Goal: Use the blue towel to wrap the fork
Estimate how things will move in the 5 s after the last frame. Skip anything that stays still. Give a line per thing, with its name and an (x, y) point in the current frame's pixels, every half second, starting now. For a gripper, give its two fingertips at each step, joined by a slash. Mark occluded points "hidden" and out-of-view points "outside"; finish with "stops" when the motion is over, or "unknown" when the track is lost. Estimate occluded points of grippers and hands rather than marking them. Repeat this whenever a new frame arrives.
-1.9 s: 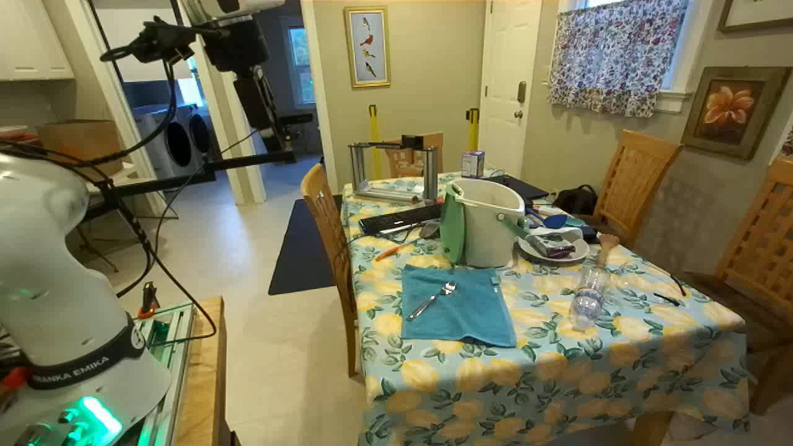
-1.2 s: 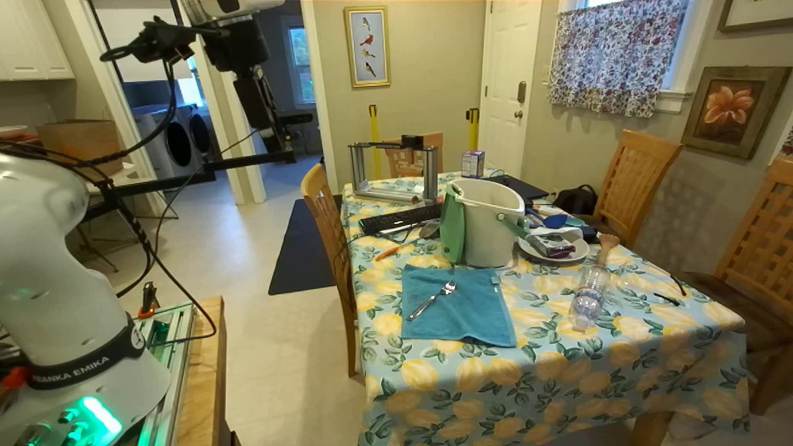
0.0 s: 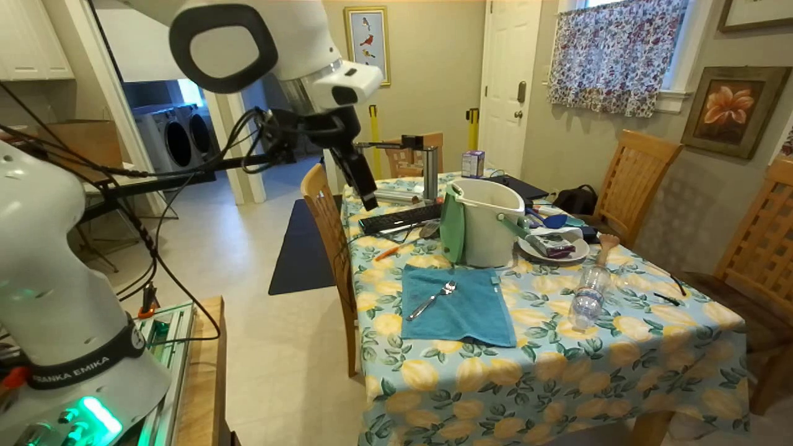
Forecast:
gripper: (373, 207)/(357, 186) (378, 223)/(358, 201) (378, 222)/(358, 200) (380, 242)/(360, 221) (407, 257)/(384, 239) (434, 277)/(406, 260) (445, 288)/(416, 271) (444, 302)/(415, 285) (459, 321)/(435, 296) (457, 312)/(435, 285) (461, 326)/(443, 295)

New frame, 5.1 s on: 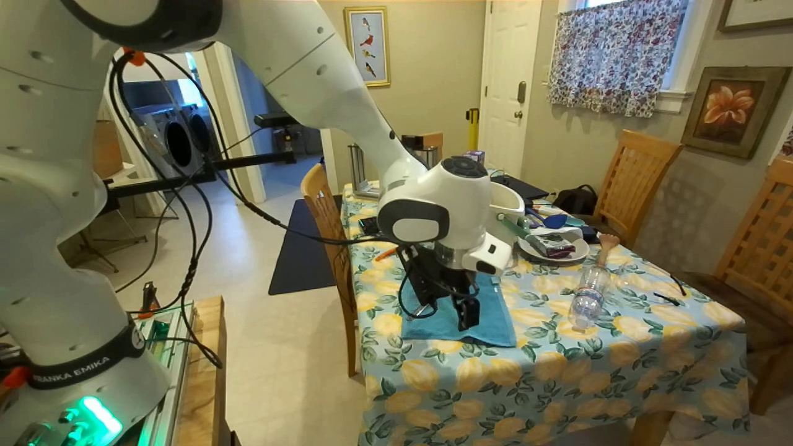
gripper: (463, 329)/(446, 298) (488, 340)/(475, 309) (505, 346)/(494, 315) (509, 350)/(502, 319) (515, 352)/(511, 322) (514, 351)/(512, 324) (518, 344)/(517, 332) (516, 334)/(516, 332) (505, 298)/(504, 296) (468, 273)/(467, 272) (445, 274)/(444, 273)

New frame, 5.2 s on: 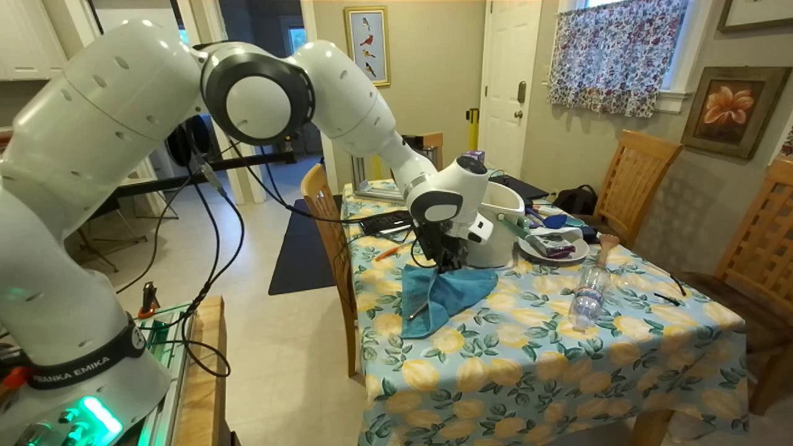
gripper: (442, 273)/(442, 272) (434, 263)/(433, 262) (424, 258)/(423, 257) (418, 262)/(417, 261) (417, 265)/(415, 261) (423, 265)/(413, 251) (440, 265)/(424, 245) (447, 275)/(434, 261) (444, 279)/(442, 276) (444, 287)/(443, 287) (446, 292)/(446, 292)

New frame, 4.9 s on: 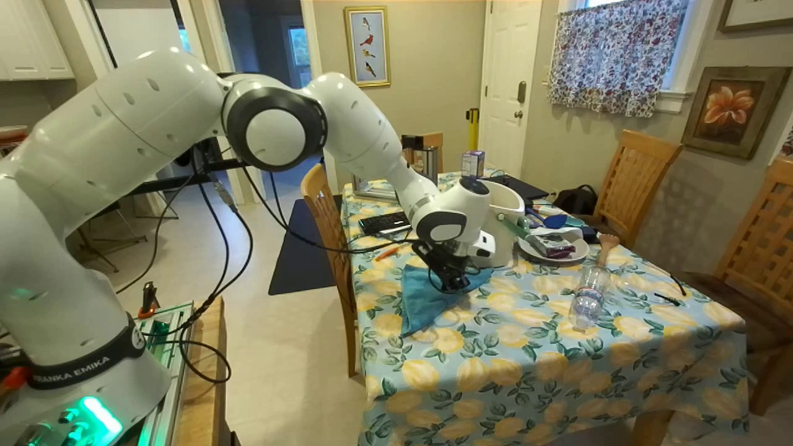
gripper: (445, 292)/(445, 291) (446, 296)/(446, 296) (445, 302)/(445, 302) (442, 308)/(442, 308) (454, 295)/(448, 289) (482, 292)/(463, 276) (494, 297)/(470, 279) (503, 297)/(479, 279) (503, 293)/(480, 276) (502, 296)/(481, 280) (494, 292)/(485, 284)

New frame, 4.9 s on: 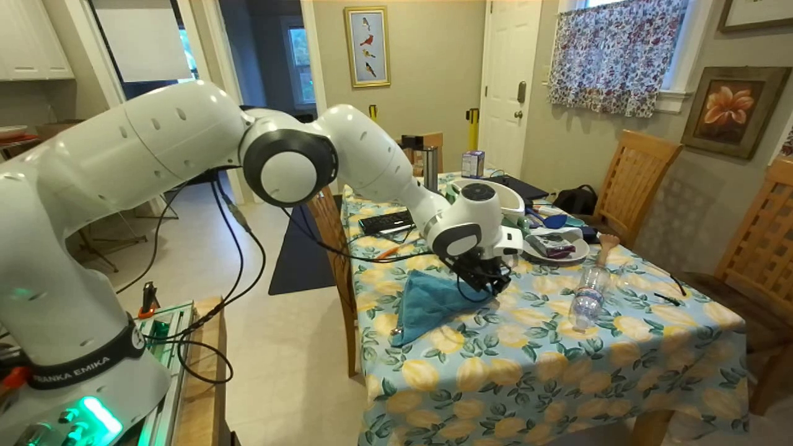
blue towel: (436, 304) (435, 303) (434, 302) (430, 303) (424, 306) (418, 309) (413, 313) stops
metal fork: (419, 316) (419, 316) (419, 316) (418, 316) (413, 318) (408, 320) (402, 322) stops
gripper: (496, 293)/(484, 283) (485, 285)/(484, 284) (483, 273)/(482, 272) (461, 270)/(460, 269) (435, 273)/(434, 272) (412, 281)/(411, 280) (397, 297)/(396, 296) (396, 310)/(395, 309) (396, 319)/(393, 316) (402, 321)/(387, 306) (402, 311)/(380, 291)

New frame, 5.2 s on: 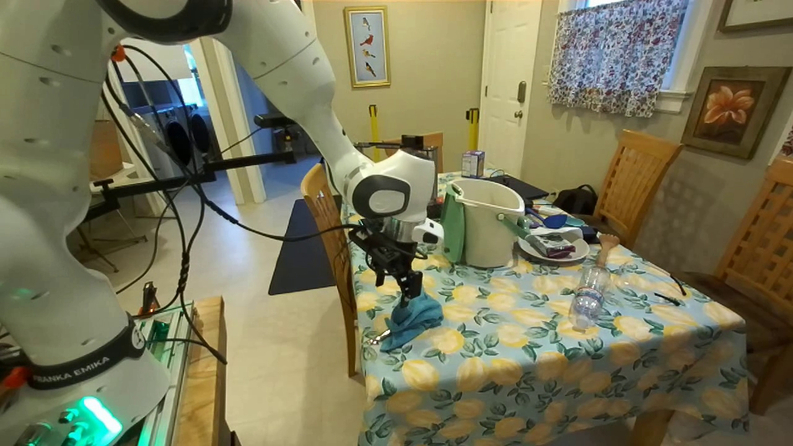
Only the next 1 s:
gripper: (404, 306)/(381, 287) (417, 288)/(394, 271) (424, 273)/(400, 258)

